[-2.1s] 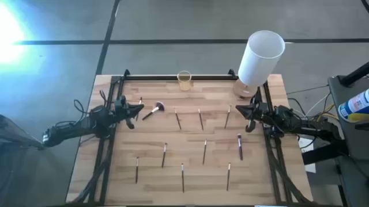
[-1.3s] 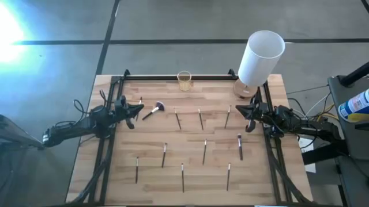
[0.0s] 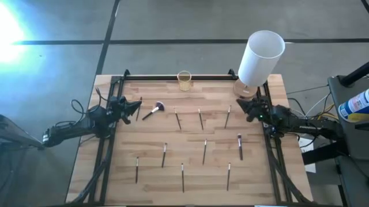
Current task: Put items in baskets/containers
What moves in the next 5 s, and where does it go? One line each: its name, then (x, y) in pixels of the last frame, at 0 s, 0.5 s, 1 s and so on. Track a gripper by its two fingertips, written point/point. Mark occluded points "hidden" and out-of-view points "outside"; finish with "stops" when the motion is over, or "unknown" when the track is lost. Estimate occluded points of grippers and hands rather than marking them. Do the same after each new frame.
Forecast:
thin makeup brush: (228, 117) (228, 117) (228, 117) (228, 117) (228, 117) (226, 115) (216, 103) (197, 82) (185, 67) (183, 74) (184, 78)
robot's right gripper: (235, 101)/(235, 101) (227, 106)/(227, 106) (219, 117)/(220, 117) (224, 112)/(229, 112) (228, 109)/(232, 109) (229, 108)/(229, 108) (215, 96)/(216, 96) (199, 66)/(199, 66) (181, 60)/(181, 60) (181, 67)/(182, 67) (181, 70)/(183, 69)

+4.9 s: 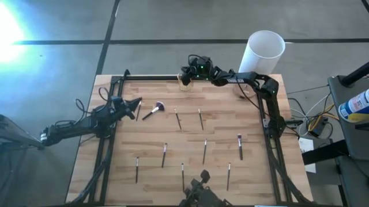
fan makeup brush: (155, 110) (155, 110) (155, 110) (155, 110) (155, 110) (155, 110) (152, 110) (163, 89) (171, 81) (179, 73) (184, 68)
robot's left gripper: (142, 101)/(142, 101) (143, 103)/(143, 103) (149, 108)/(149, 108) (156, 108)/(156, 109) (160, 103)/(164, 105) (160, 105)/(164, 108) (159, 105)/(159, 105) (168, 81)/(168, 81) (179, 61)/(179, 61) (185, 59)/(185, 59) (186, 61)/(186, 61)
robot's right gripper: (181, 69)/(182, 69) (183, 71)/(184, 69) (188, 86)/(188, 86) (202, 92)/(202, 92) (206, 94)/(206, 94) (206, 93)/(206, 93) (206, 93)/(206, 93) (206, 92)/(206, 92) (206, 91)/(206, 91) stops

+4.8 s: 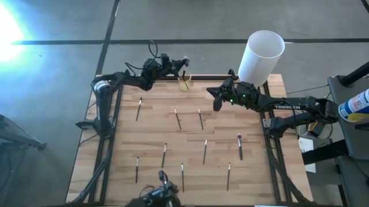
fan makeup brush: (184, 68) (183, 69) (183, 70) (183, 72) (183, 74) (185, 76) stops
robot's left gripper: (186, 61)/(186, 61) (186, 62)/(186, 62) (185, 64)/(185, 64) (185, 65)/(185, 65) (184, 65)/(184, 65) (184, 66)/(185, 66) (176, 75)/(177, 75) (158, 95)/(158, 95) (144, 100)/(145, 100) (141, 99)/(144, 99) (141, 98)/(143, 98)
robot's right gripper: (207, 89)/(207, 89) (207, 89)/(207, 89) (207, 89)/(207, 89) (207, 89)/(207, 89) (207, 89)/(207, 89) (207, 89)/(207, 89) (207, 89)/(207, 89) (206, 93)/(206, 93) (204, 92)/(204, 92) (194, 93)/(194, 93) (187, 94)/(187, 94)

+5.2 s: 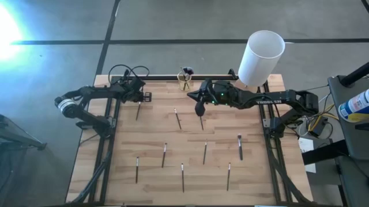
thin makeup brush: (139, 108) (140, 103) (149, 92) (159, 82) (171, 77) (183, 73) (186, 74) (186, 70) (186, 72) (184, 77) (184, 77)
robot's left gripper: (141, 98)/(142, 98) (144, 90)/(144, 90) (148, 73)/(148, 73) (159, 66)/(159, 66) (174, 60)/(174, 60) (185, 58)/(185, 58) (188, 60)/(188, 60) (186, 56)/(186, 56) (187, 59)/(187, 59) (185, 65)/(185, 65) (179, 68)/(180, 68)
robot's right gripper: (188, 95)/(188, 95) (188, 95)/(188, 94) (189, 93)/(189, 93) (192, 89)/(192, 89) (199, 86)/(199, 86) (203, 86)/(203, 86) (204, 86)/(204, 86) (204, 85)/(204, 85) (204, 85)/(204, 85) (204, 85)/(204, 85) (205, 89)/(205, 89)

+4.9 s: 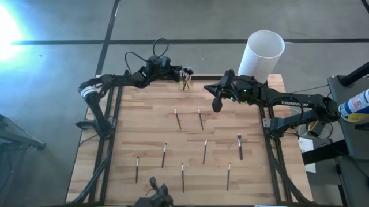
thick makeup brush: (240, 147) (240, 147) (240, 147) (240, 147) (240, 147) (240, 147) (236, 145) (224, 133) (205, 112) (191, 99) (185, 96)
robot's left gripper: (180, 67)/(181, 68) (173, 74)/(173, 74) (165, 93)/(165, 93) (159, 100)/(159, 100) (158, 97)/(158, 97) (158, 97)/(158, 97) (157, 94)/(157, 94) (161, 98)/(161, 98) (173, 92)/(172, 95) (185, 90)/(184, 95) (187, 89)/(186, 92)
robot's right gripper: (205, 87)/(205, 87) (207, 93)/(207, 93) (211, 110)/(211, 110) (232, 125)/(232, 125) (240, 135)/(243, 135) (238, 135)/(243, 135) (234, 135)/(235, 135) (221, 124)/(221, 124) (199, 98)/(200, 97) (190, 88)/(190, 88) (183, 84)/(184, 84)

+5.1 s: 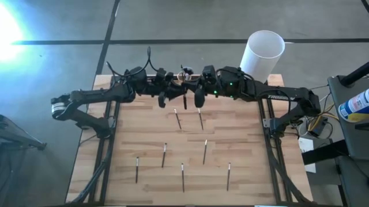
thick makeup brush: (184, 96) (180, 81) (182, 80) stops
robot's left gripper: (187, 89)/(186, 91) (182, 73)/(182, 74) (183, 64)/(184, 64) (186, 67)/(187, 68) (185, 70)/(186, 71) (177, 72)/(177, 72) (165, 101)/(165, 101) (148, 131)/(148, 131) (141, 150)/(144, 150) (137, 156)/(141, 156) (138, 159)/(139, 159)
robot's right gripper: (184, 83)/(184, 83) (195, 76)/(195, 75) (199, 75)/(199, 75) (199, 75)/(199, 75) (199, 75)/(199, 75) (202, 84)/(202, 84) (205, 101)/(205, 101) (209, 104)/(209, 104) stops

